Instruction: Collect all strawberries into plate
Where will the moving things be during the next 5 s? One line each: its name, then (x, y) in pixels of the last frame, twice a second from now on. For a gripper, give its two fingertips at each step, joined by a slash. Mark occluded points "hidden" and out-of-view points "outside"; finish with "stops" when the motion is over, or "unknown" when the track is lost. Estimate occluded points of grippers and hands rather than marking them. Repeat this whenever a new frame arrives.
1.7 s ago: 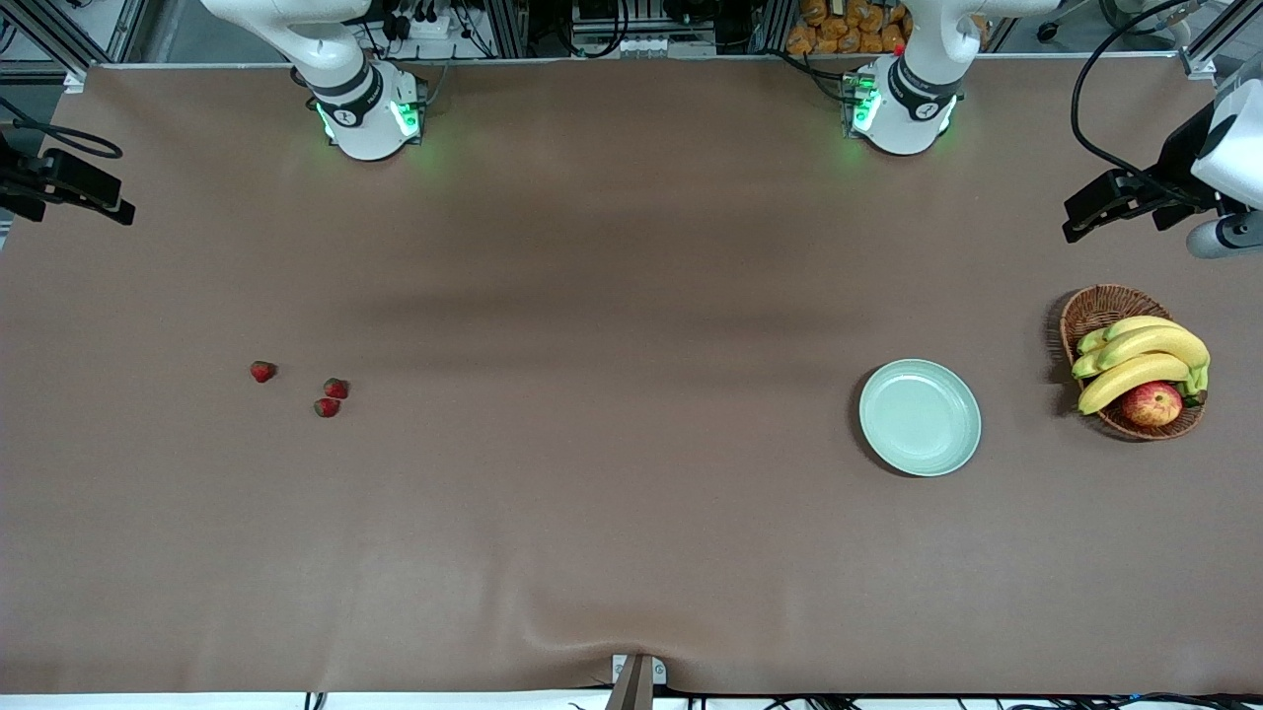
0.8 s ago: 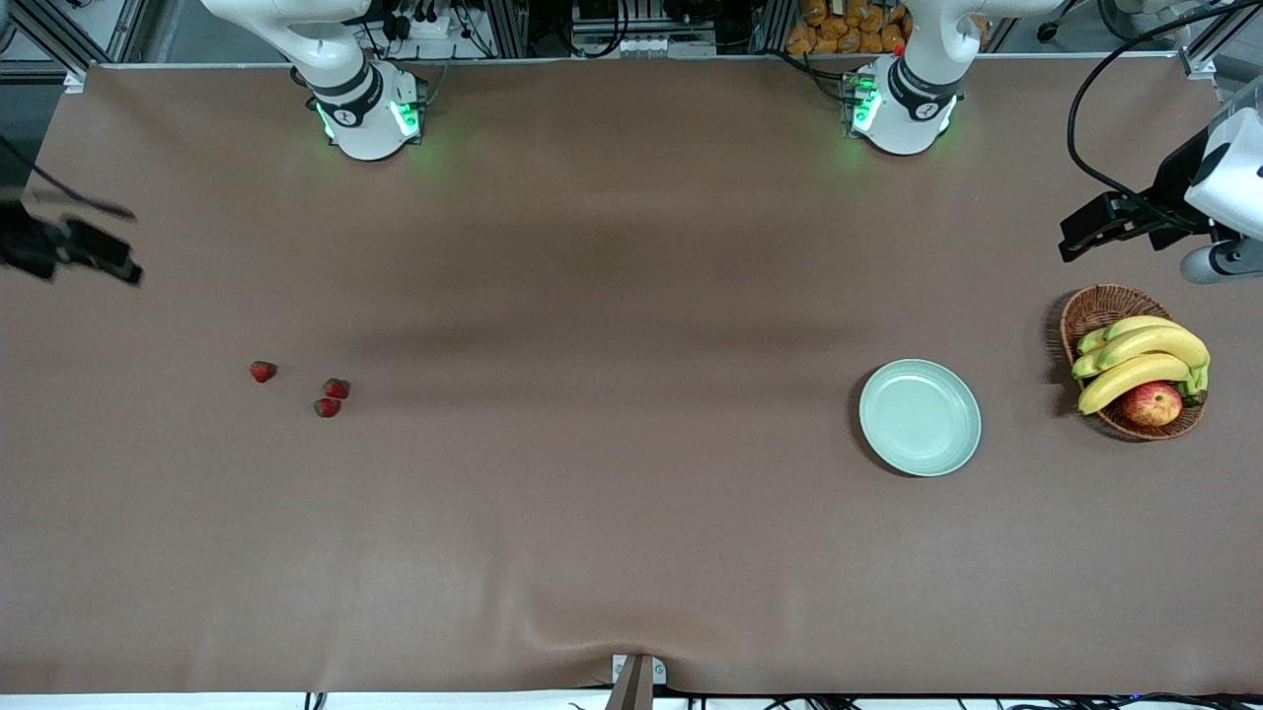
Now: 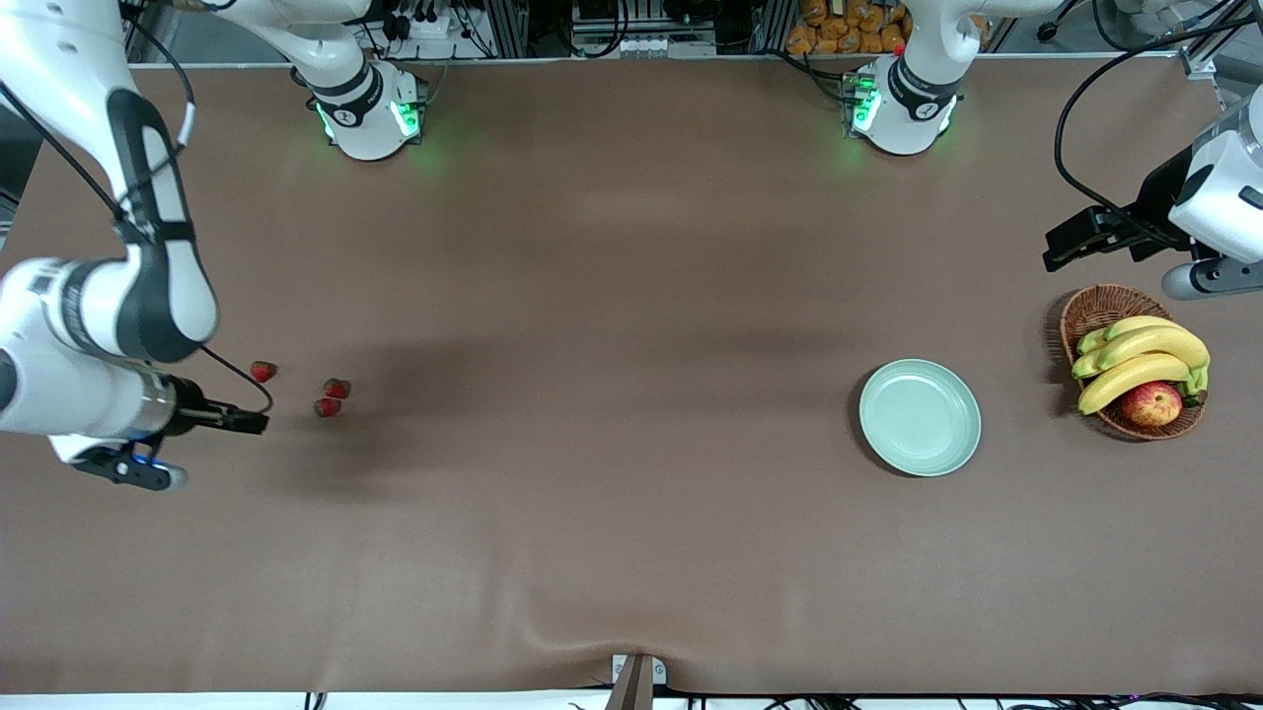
red strawberry: (328, 408) (328, 408) (328, 408) (328, 408) (328, 408) (426, 405) (524, 402) (622, 399) (666, 396) (685, 394) (685, 394)
robot's left gripper: (1049, 266)/(1128, 255) (1046, 273)/(1125, 263) (1039, 276)/(1118, 267) (1029, 280)/(1107, 271) (1028, 280)/(1106, 271) (1025, 280)/(1103, 272) (1019, 279)/(1098, 271) (981, 278)/(1058, 274) (964, 278)/(1040, 275) (864, 332)/(929, 328) (727, 384)/(775, 360)
robot's right gripper: (205, 407)/(261, 422) (268, 422)/(314, 439) (294, 409)/(337, 425) (310, 408)/(339, 420) (318, 413)/(332, 418) (325, 443)/(341, 448) (509, 421)/(523, 425) (615, 402)/(628, 405) (672, 396)/(686, 400) (652, 405)/(690, 418) (551, 437)/(587, 458)

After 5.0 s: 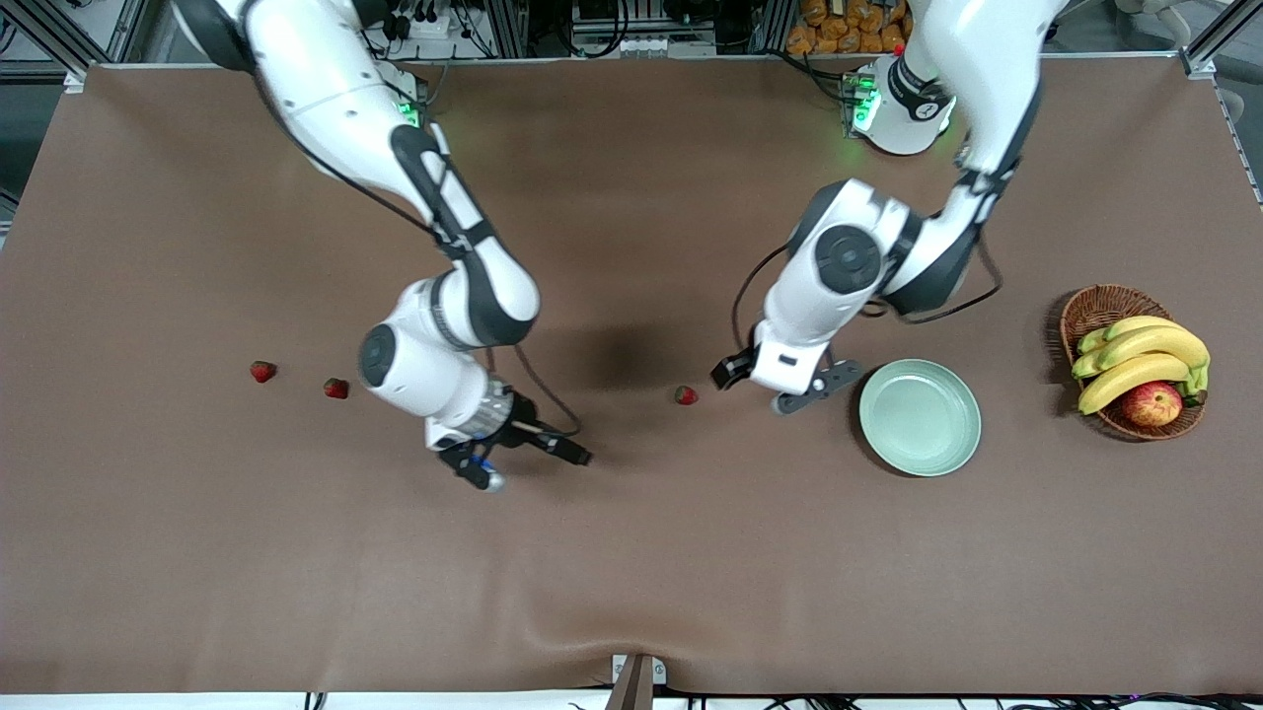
red strawberry: (685, 394) hidden hidden hidden hidden hidden (922, 381) hidden hidden (922, 381) (922, 381)
red strawberry: (335, 389) (335, 389) (335, 389) (335, 389) (335, 389) (335, 389) hidden hidden (665, 397) (665, 398) hidden
robot's left gripper: (727, 384)/(775, 360) (679, 415)/(711, 377) (673, 409)/(700, 379) (689, 407)/(703, 396) (814, 410)/(830, 401) (903, 415)/(925, 407) (864, 420)/(914, 396) (784, 415)/(827, 383) (737, 418)/(776, 384) (678, 416)/(717, 384) (642, 407)/(680, 381)
robot's right gripper: (551, 437)/(587, 458) (385, 431)/(437, 445) (300, 420)/(353, 430) (285, 401)/(335, 407) (306, 390)/(347, 394) (327, 398)/(344, 399) (438, 415)/(455, 417) (609, 403)/(624, 406) (659, 397)/(674, 403) (597, 427)/(630, 450) (445, 449)/(478, 468)

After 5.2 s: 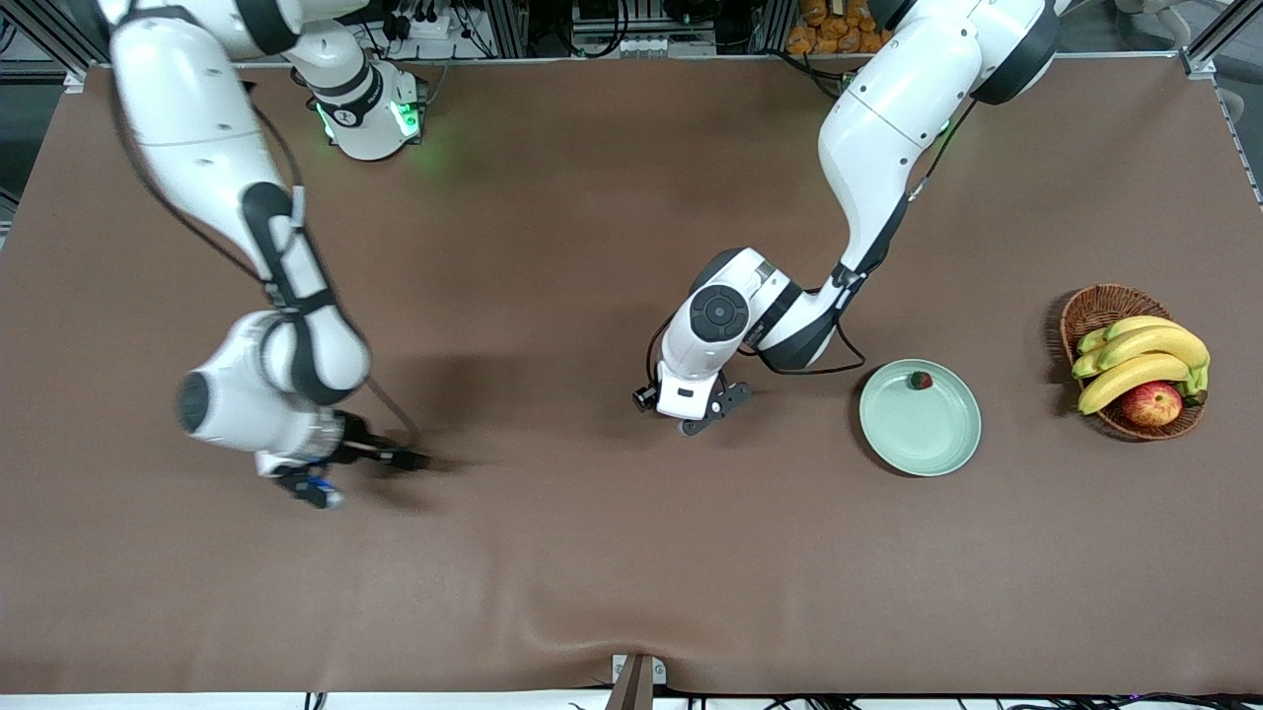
red strawberry: hidden hidden (262, 371) (262, 371) (262, 371) hidden hidden hidden (661, 396) (637, 420) (622, 411)
robot's left gripper: (646, 405)/(676, 385) (666, 417)/(679, 407) (806, 418)/(824, 409) (891, 405)/(911, 397) (853, 414)/(904, 397) (781, 410)/(832, 389) (760, 424)/(810, 402) (753, 430)/(802, 407) (730, 429)/(778, 406) (709, 432)/(757, 413) (686, 423)/(736, 411)
robot's right gripper: (386, 445)/(422, 461) (265, 428)/(314, 438) (221, 393)/(271, 400) (243, 367)/(288, 372) (262, 365)/(278, 367) (334, 393)/(350, 394) (548, 388)/(562, 391) (651, 378)/(663, 383) (664, 381)/(676, 386) (640, 388)/(671, 403) (570, 424)/(604, 438)

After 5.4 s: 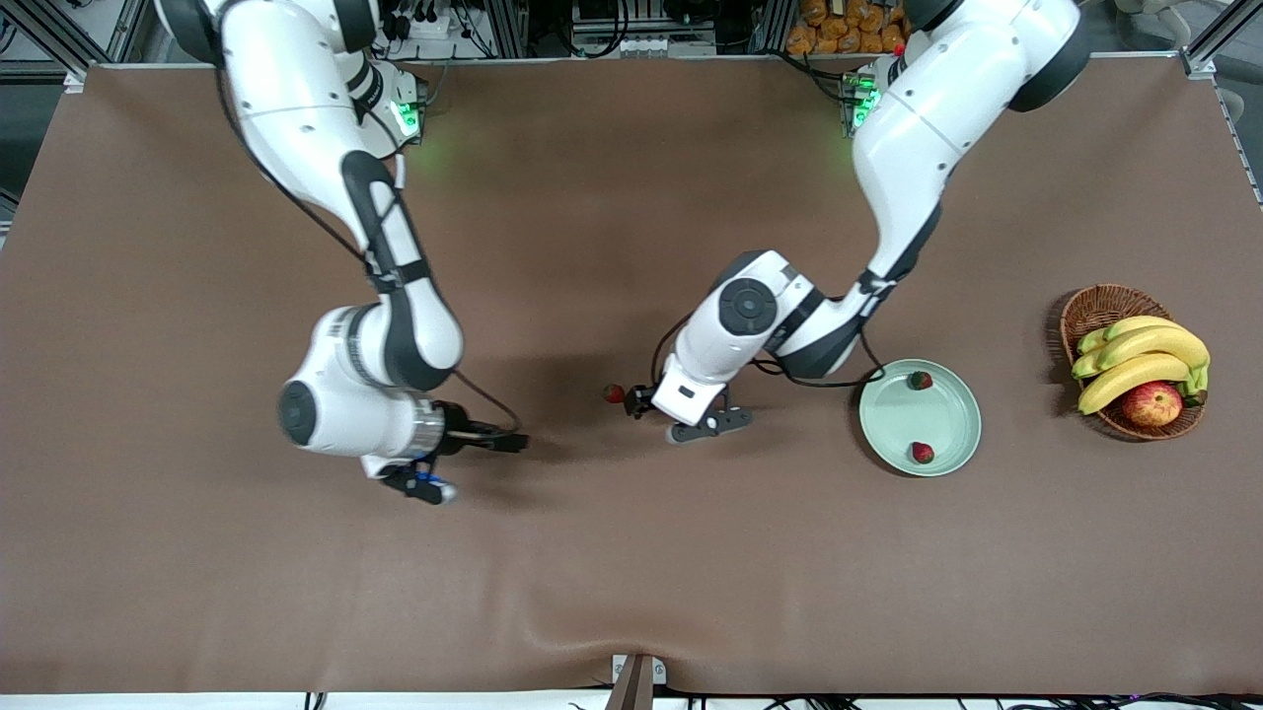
red strawberry: (614, 394) (614, 394) (614, 394) hidden hidden hidden hidden hidden hidden hidden (890, 444)
robot's left gripper: (635, 414)/(680, 403) (604, 398)/(643, 383) (607, 396)/(644, 381) (605, 397)/(640, 383) (606, 399)/(635, 387) (631, 427)/(646, 419) (791, 419)/(810, 411) (928, 394)/(948, 391) (959, 401)/(977, 401) (922, 416)/(967, 417) (981, 387)/(1052, 388)
robot's right gripper: (480, 429)/(521, 441) (329, 425)/(381, 435) (184, 379)/(249, 388) (71, 304)/(147, 309) (22, 278)/(103, 281) (9, 283)/(95, 287) (28, 294)/(113, 300) (56, 284)/(135, 291) stops

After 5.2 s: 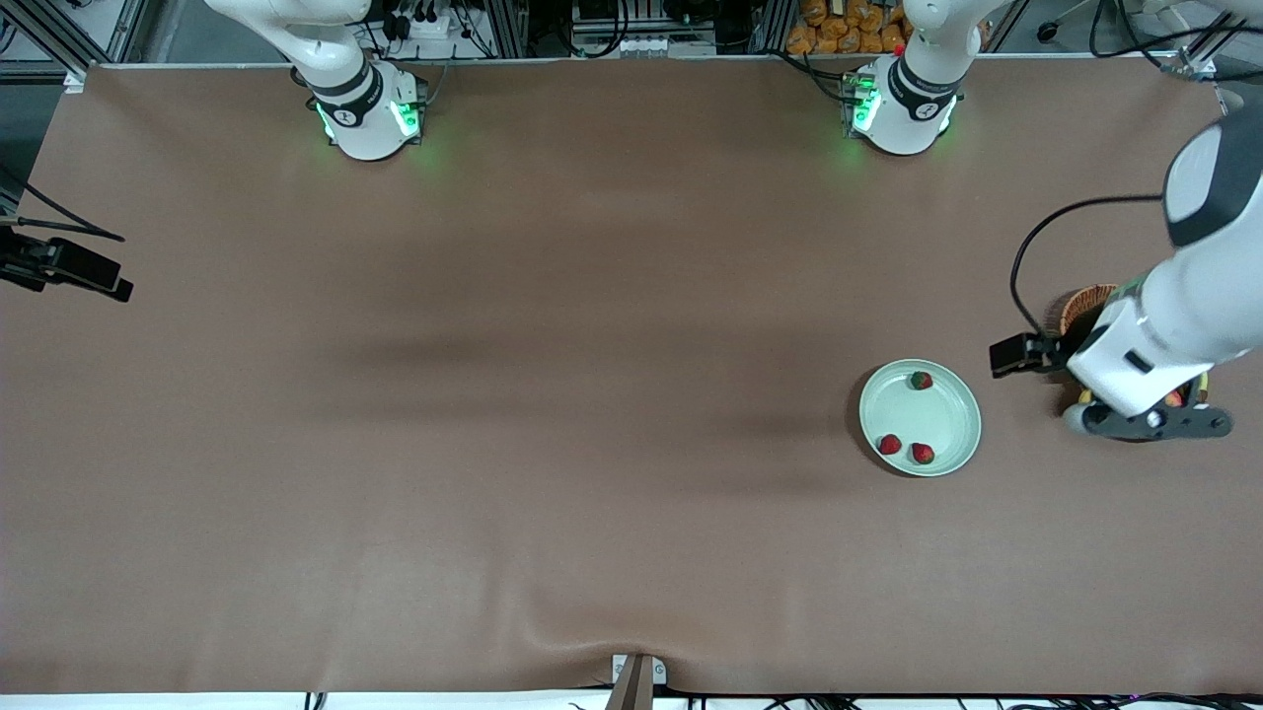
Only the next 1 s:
robot's left gripper: (998, 372)/(1075, 373) (1034, 321)/(1125, 319) (1039, 297)/(1125, 290)

